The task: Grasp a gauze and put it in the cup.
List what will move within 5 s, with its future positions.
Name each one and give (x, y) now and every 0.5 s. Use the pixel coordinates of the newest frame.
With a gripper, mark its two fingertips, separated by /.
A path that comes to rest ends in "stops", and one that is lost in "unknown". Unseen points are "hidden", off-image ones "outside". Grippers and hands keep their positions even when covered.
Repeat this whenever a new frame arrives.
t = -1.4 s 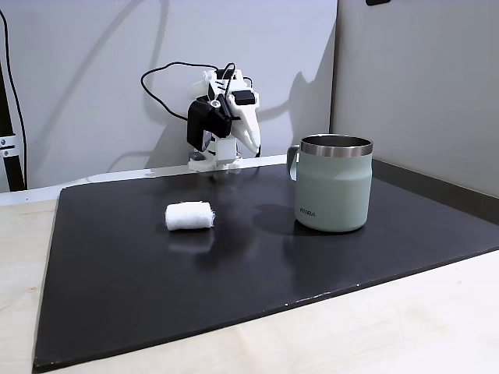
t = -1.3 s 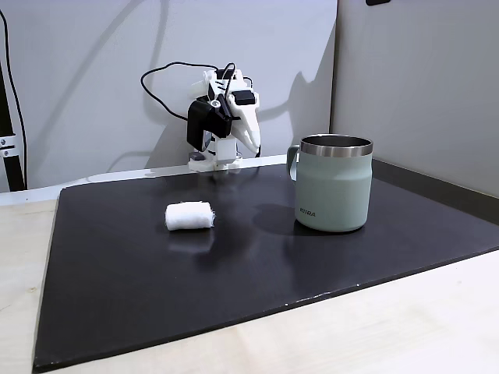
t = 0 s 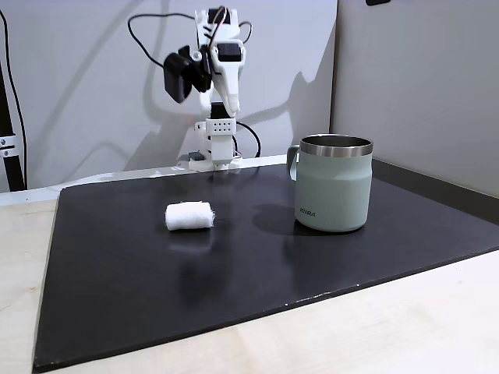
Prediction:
white gauze roll: (189, 216) (189, 216) (189, 216) (189, 216) (189, 216) (188, 197) (196, 105) (238, 91) (288, 101) (337, 111) hidden
white robot gripper: (237, 111)/(233, 116) (210, 120)/(205, 127) (182, 151)/(182, 150) (185, 205)/(185, 198) (195, 227)/(192, 217) (193, 212)/(191, 204) (201, 114)/(198, 115) (244, 100)/(239, 103) (295, 110)/(287, 114) (346, 121)/(334, 125) (367, 103)/(334, 125)

